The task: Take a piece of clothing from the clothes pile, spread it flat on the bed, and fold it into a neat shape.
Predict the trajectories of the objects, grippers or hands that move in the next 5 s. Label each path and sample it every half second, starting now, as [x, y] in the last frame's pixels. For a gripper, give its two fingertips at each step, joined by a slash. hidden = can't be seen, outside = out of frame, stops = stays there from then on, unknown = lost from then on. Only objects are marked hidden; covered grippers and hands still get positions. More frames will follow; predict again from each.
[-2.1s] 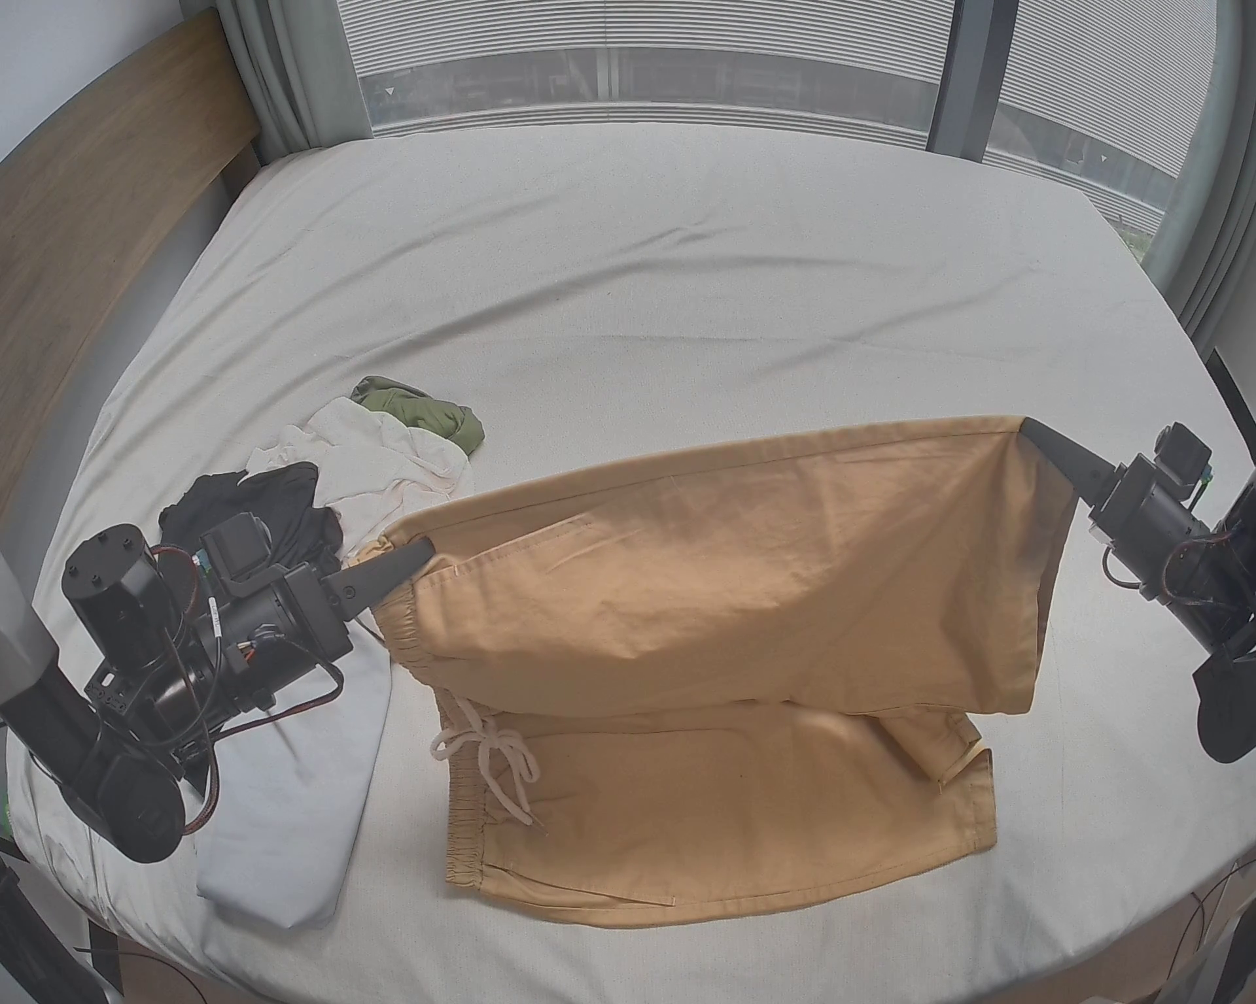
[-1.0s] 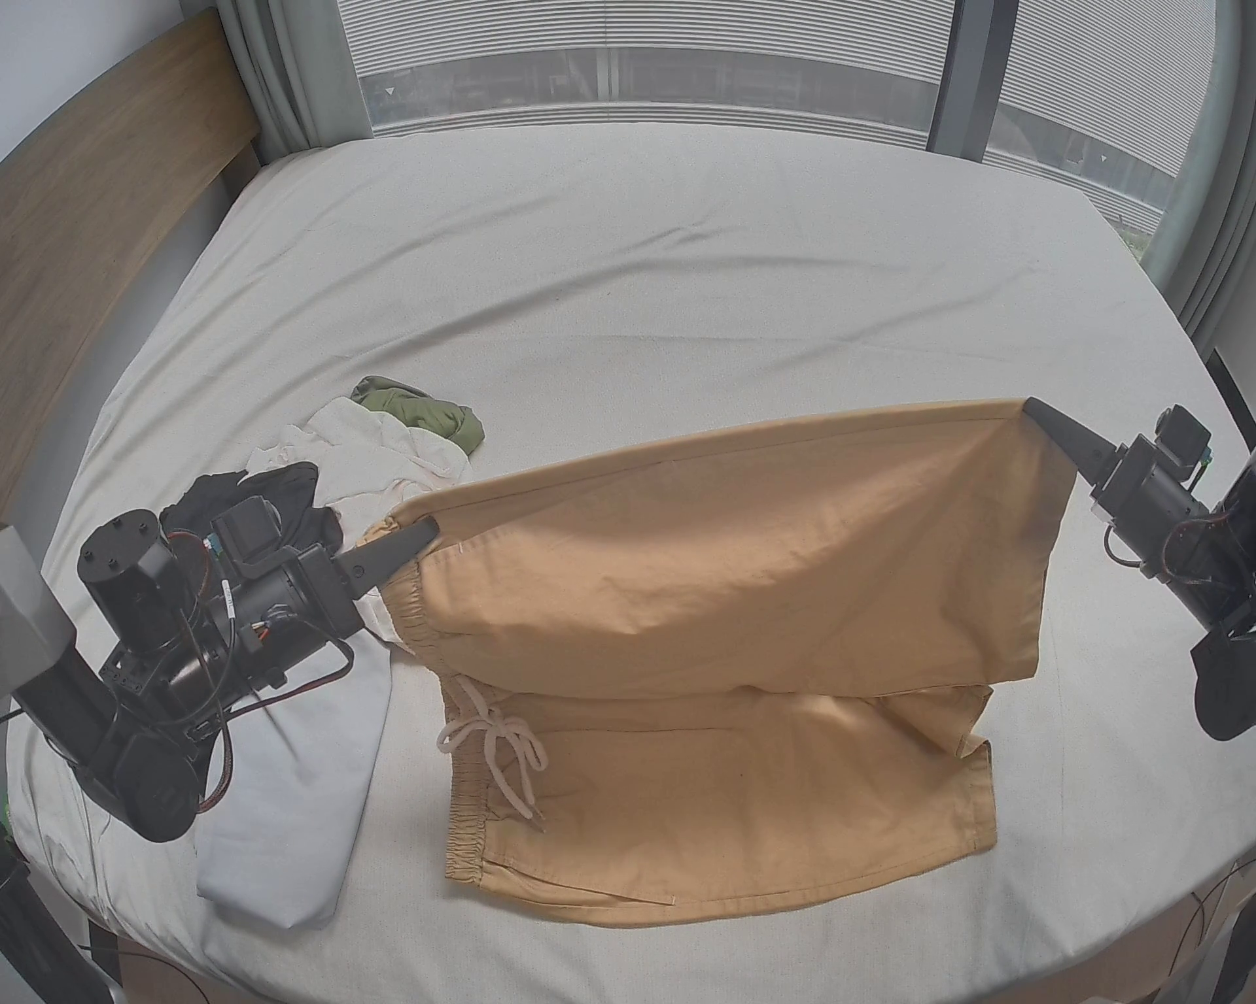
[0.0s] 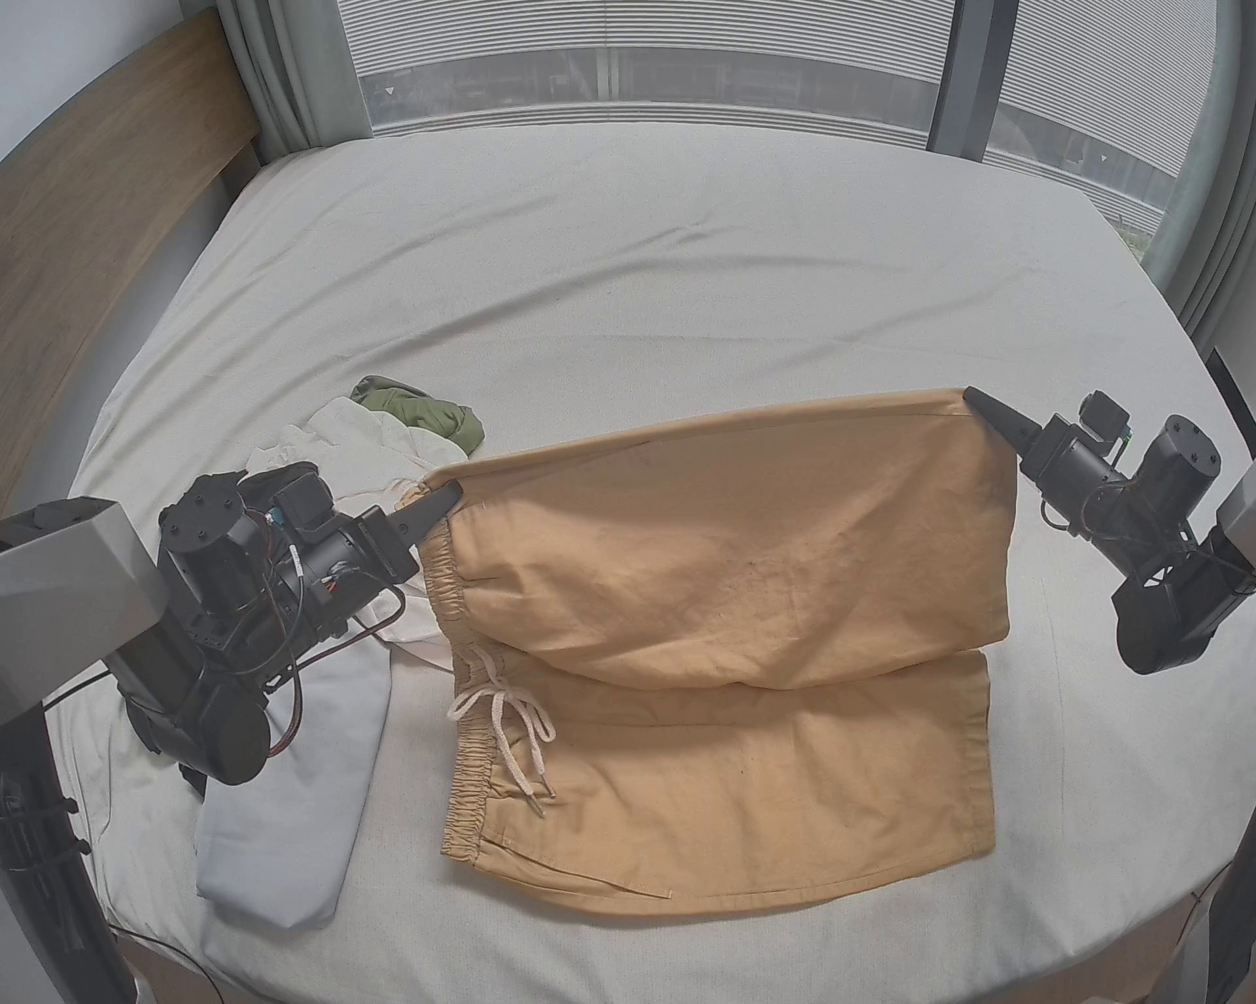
tan drawstring shorts: [726, 647] [724, 643] [720, 643] [701, 671] stops
robot's left gripper: [448, 489]/[451, 487] [452, 478]/[454, 477] [457, 480]/[459, 479] [436, 480]/[481, 449] [414, 546]/[461, 512] [386, 628]/[433, 606] [379, 705]/[433, 710] [396, 788]/[455, 807] [425, 837]/[486, 857] [448, 838]/[499, 854] [473, 846]/[478, 847]
robot's right gripper: [973, 388]/[974, 389] [956, 376]/[957, 377] [943, 375]/[944, 377] [927, 366]/[949, 395] [952, 441]/[975, 467] [978, 493]/[1004, 514] [992, 489]/[1018, 509] [996, 486]/[1021, 506] [998, 484]/[1024, 505] [998, 485]/[1024, 505] [995, 507]/[1021, 527]

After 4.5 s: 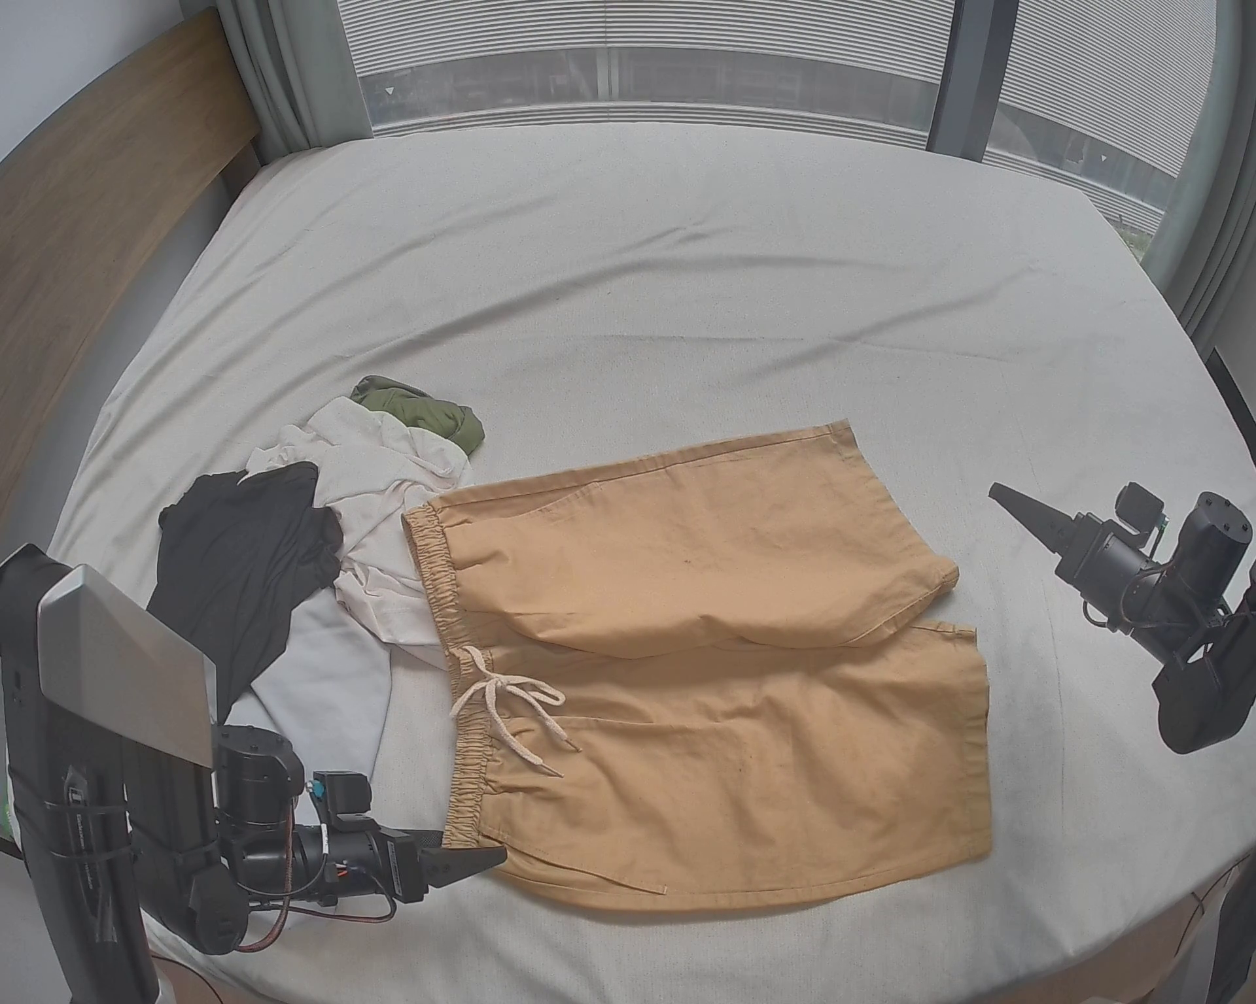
robot's left gripper: [448, 838]/[499, 854] [473, 846]/[478, 847] [474, 847]/[479, 848] stops
robot's right gripper: [998, 485]/[1024, 505] [995, 507]/[1021, 527] [954, 666]/[997, 661] [956, 790]/[1003, 781] [968, 816]/[1015, 808] [957, 834]/[1004, 829] [946, 834]/[993, 829] [964, 830]/[966, 830] [962, 837]/[964, 837] [930, 858]/[978, 848] [953, 855]/[957, 854]

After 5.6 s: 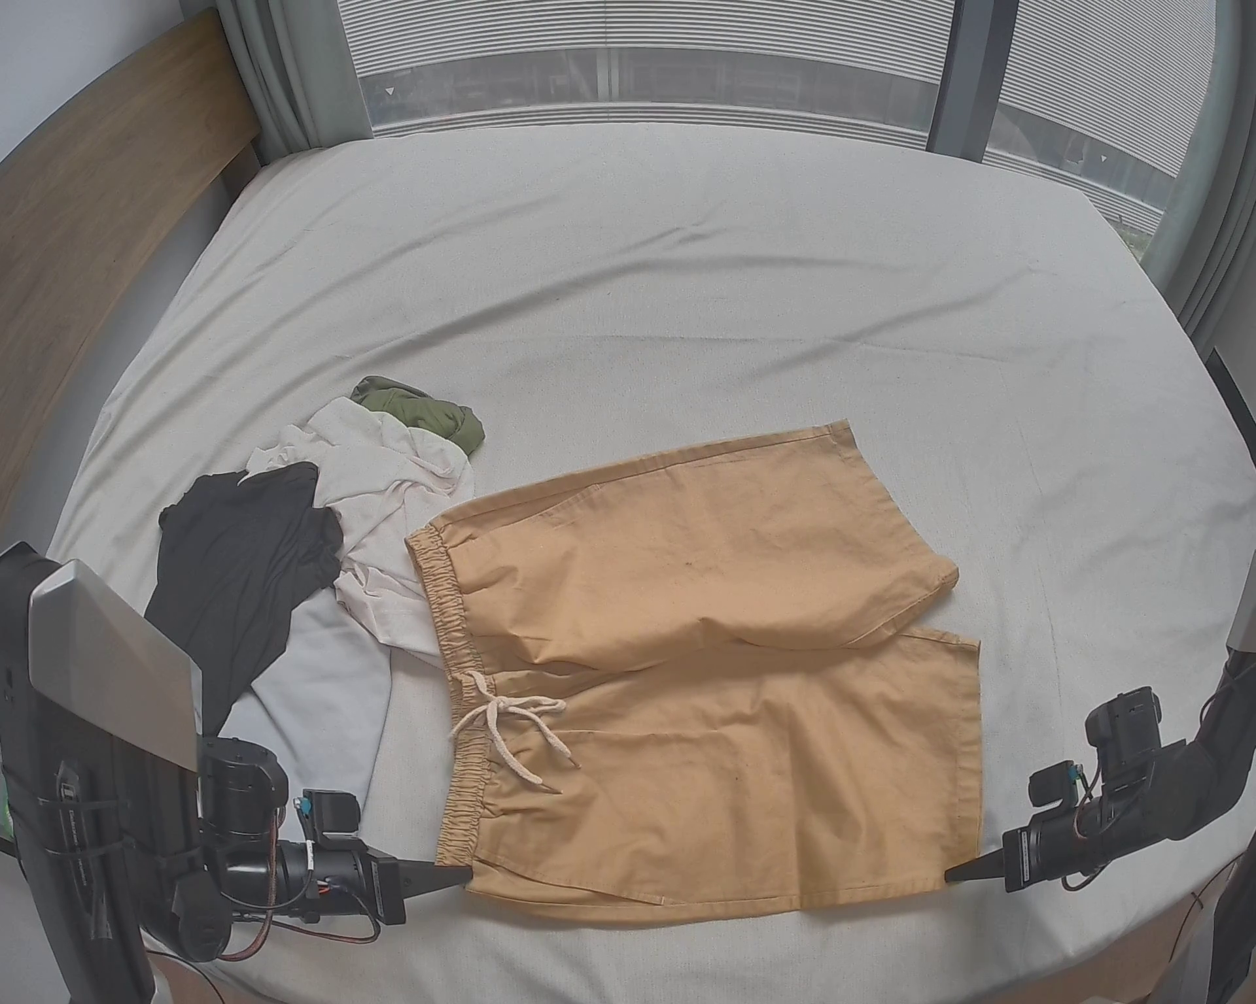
tan drawstring shorts: [701, 684] [701, 692] [702, 718] [701, 728] [697, 705] [697, 668] [710, 640] [716, 625] [718, 613] [716, 606] [711, 602]
robot's left gripper: [461, 870]/[465, 872] [450, 881]/[455, 882] [442, 922]/[447, 924] [438, 946]/[442, 949] [437, 866]/[441, 869] [438, 807]/[442, 810] [427, 738]/[431, 739] [442, 715]/[447, 715] [438, 694]/[443, 694] [429, 663]/[433, 662] [420, 647]/[424, 646]
robot's right gripper: [948, 875]/[951, 874] [947, 895]/[949, 894] [947, 919]/[950, 917] [950, 937]/[953, 935] [955, 826]/[957, 824] [960, 718]/[962, 716] [964, 622]/[966, 621] [963, 561]/[965, 560] [958, 491]/[960, 491] [942, 446]/[945, 446] [928, 427]/[930, 427]

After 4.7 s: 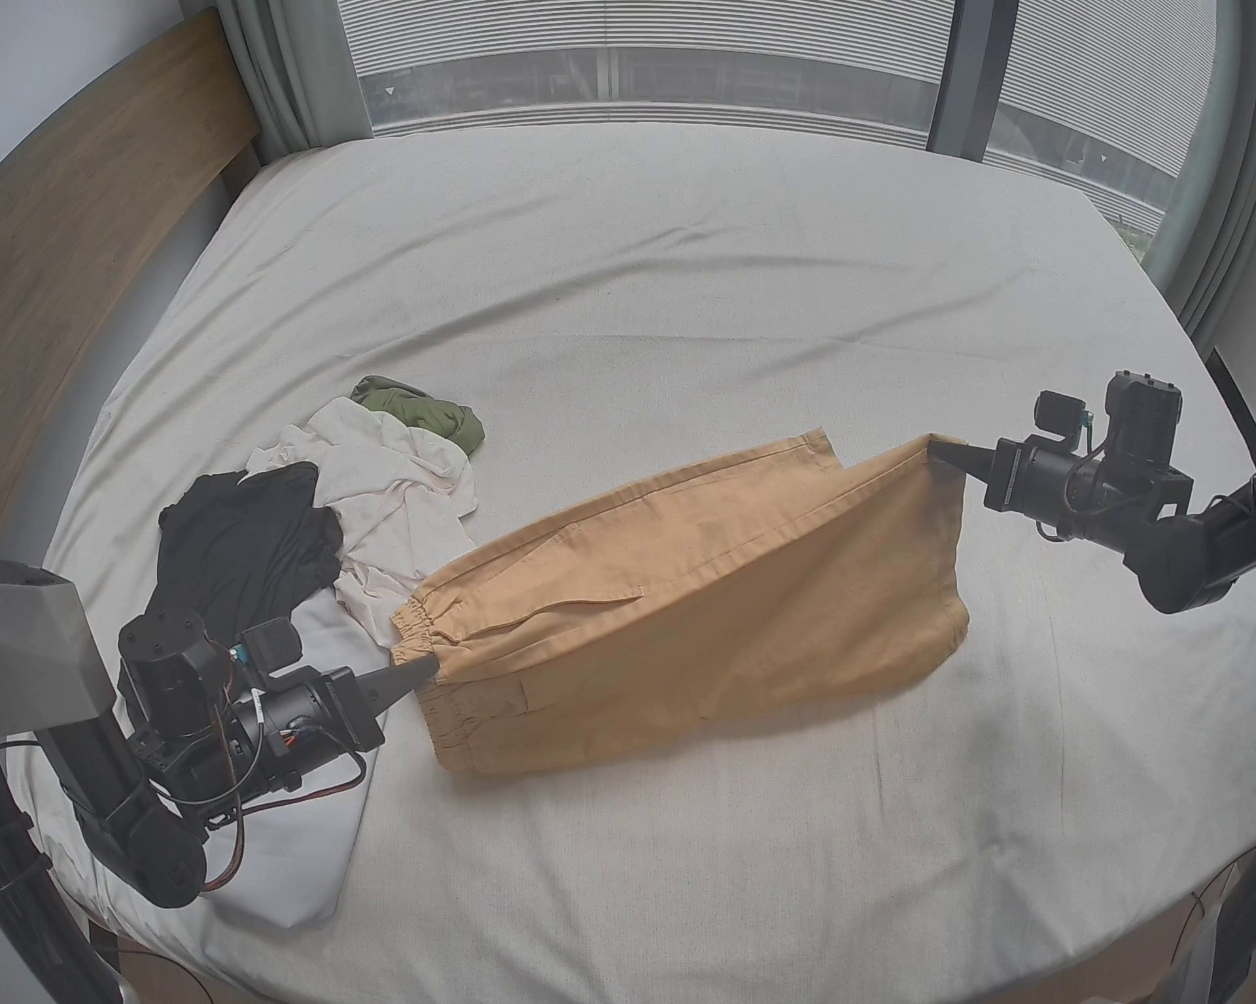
tan drawstring shorts: [712, 604] [710, 601] [708, 598] [705, 596] [702, 594] [699, 592] [691, 593] stops
robot's left gripper: [428, 661]/[433, 660] [419, 642]/[423, 640] [411, 631]/[415, 629] [409, 624]/[414, 621] [406, 612]/[410, 609] [407, 615]/[411, 612] [381, 623]/[426, 589] [366, 613]/[417, 572] [385, 624]/[438, 587] [405, 636]/[462, 604] [402, 633]/[465, 609]
robot's right gripper: [934, 440]/[936, 441] [921, 416]/[923, 417] [896, 403]/[898, 403] [881, 410]/[884, 411] [869, 406]/[872, 407] [865, 409]/[868, 409] [853, 402]/[873, 404] [832, 400]/[890, 407] [875, 487]/[933, 501] [911, 540]/[967, 566] [901, 591]/[958, 615]

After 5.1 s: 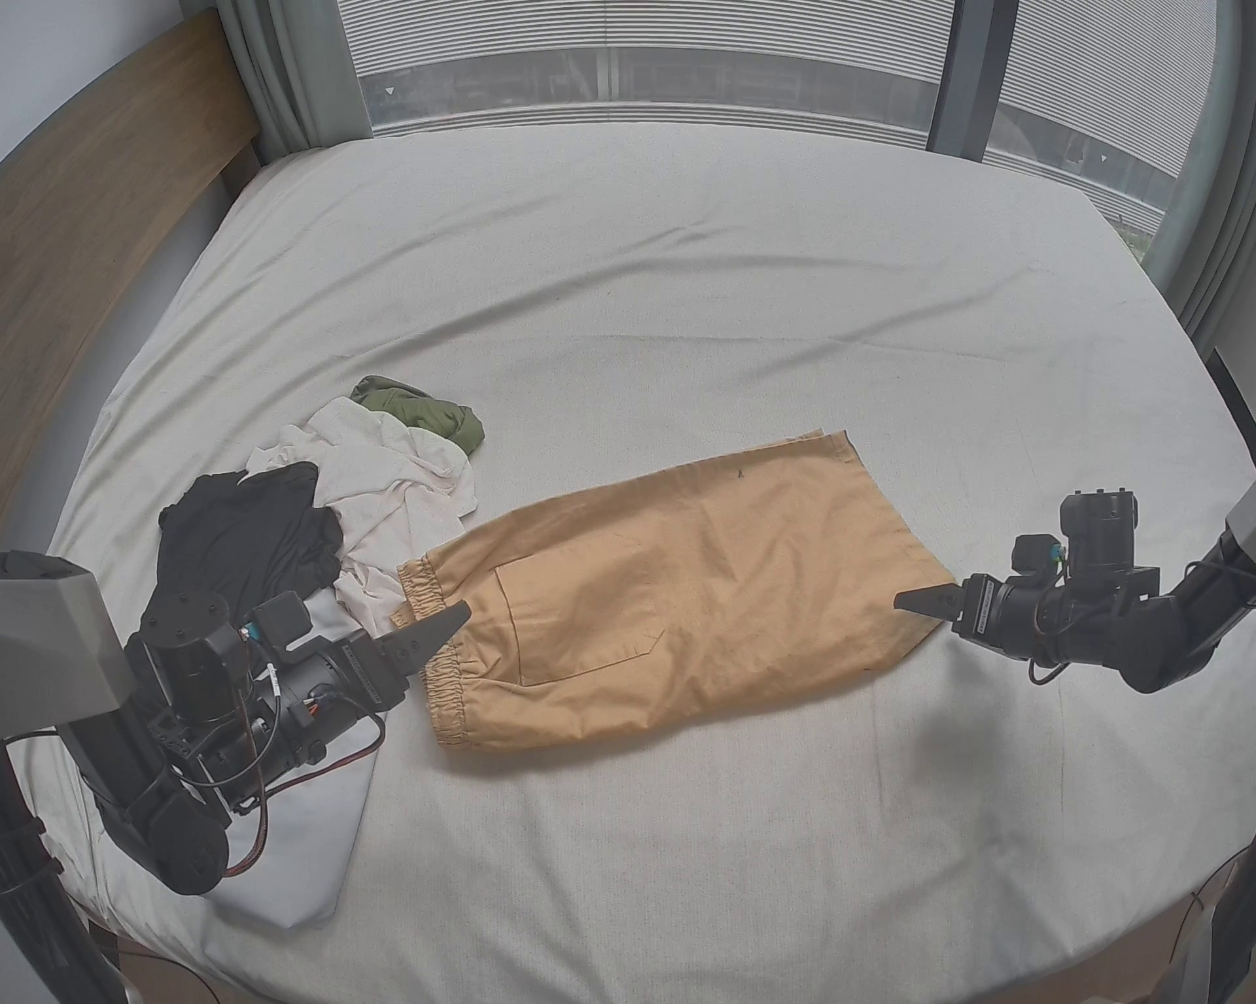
tan drawstring shorts: [685, 594] [685, 594] [685, 594] [686, 596] [688, 597] [702, 609] [730, 648] [765, 689] [791, 717] [799, 720] [800, 722]
robot's left gripper: [401, 633]/[463, 609] [397, 631]/[459, 606] [395, 627]/[457, 603] [389, 623]/[449, 597] [390, 625]/[450, 599] [392, 632]/[453, 606] [398, 644]/[459, 619] [405, 654]/[467, 630] [413, 663]/[475, 641] [427, 679]/[491, 659] [437, 688]/[501, 669]
robot's right gripper: [896, 598]/[953, 621] [872, 603]/[927, 634] [844, 562]/[893, 600] [827, 548]/[871, 587] [848, 580]/[850, 583] [871, 607]/[874, 609] [902, 685]/[906, 685] [942, 737]/[946, 737] [974, 756]/[978, 756] [979, 734]/[1001, 735] [1038, 651]/[1094, 665]

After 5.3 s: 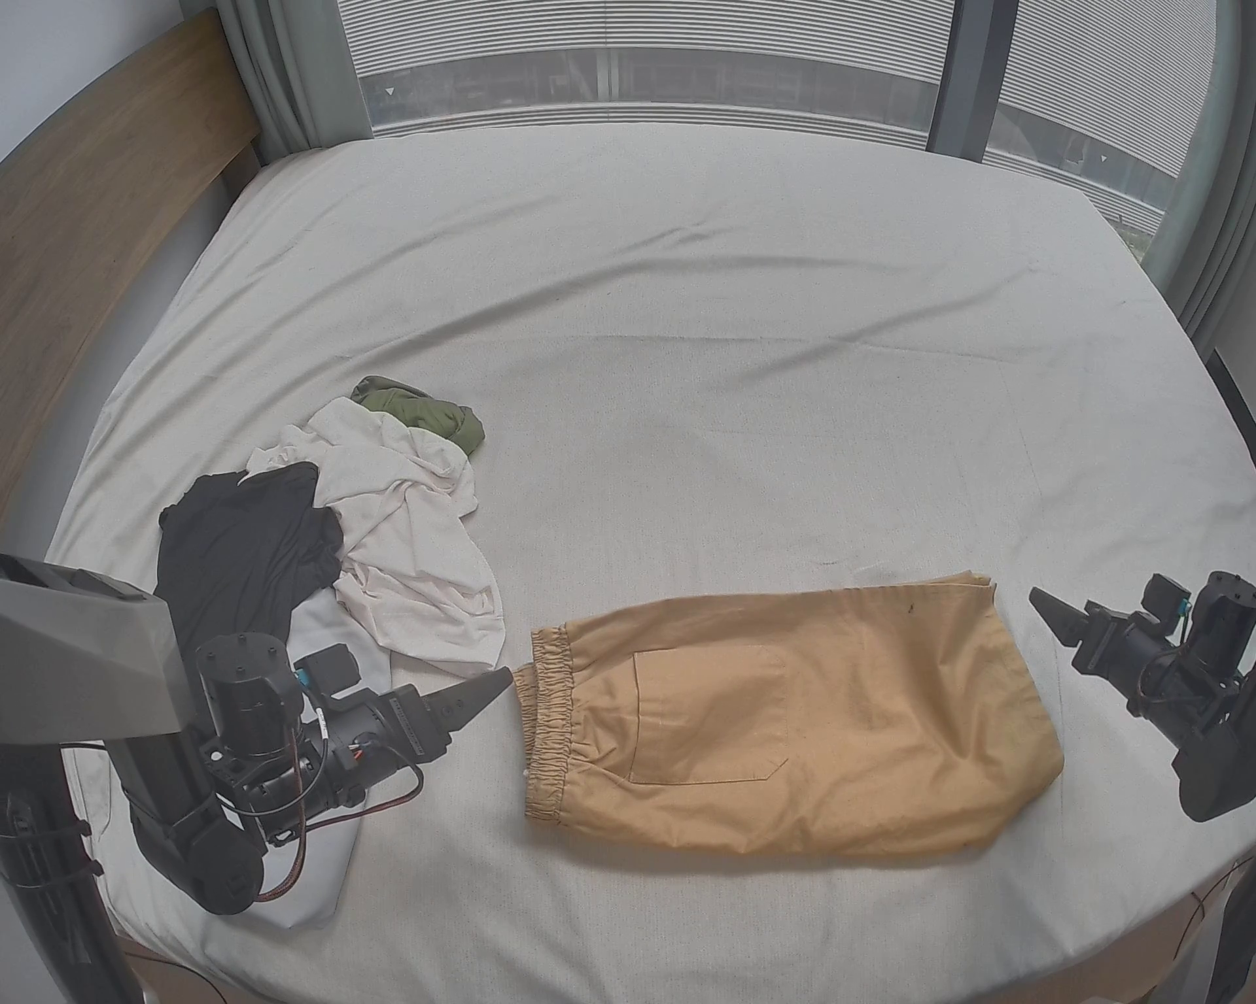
tan drawstring shorts: [801, 724] [801, 724] [801, 724] [801, 724] [801, 724] [801, 724] [793, 725] [767, 730] [725, 741] [679, 753] [644, 755]
robot's left gripper: [442, 695]/[507, 676] [466, 718]/[534, 704] [498, 742]/[568, 731] [520, 747]/[591, 737] [544, 743]/[612, 729] [574, 739]/[609, 730] [575, 734]/[584, 732] [543, 738]/[552, 736] [498, 764]/[507, 761] [428, 757]/[437, 753] [370, 748]/[377, 743]
robot's right gripper: [1027, 575]/[1081, 586] [956, 514]/[1008, 517] [953, 516]/[1005, 519] [952, 516]/[1005, 519] [947, 521]/[1000, 523] [942, 527]/[994, 528] [937, 540]/[990, 540] [936, 547]/[990, 548] stops

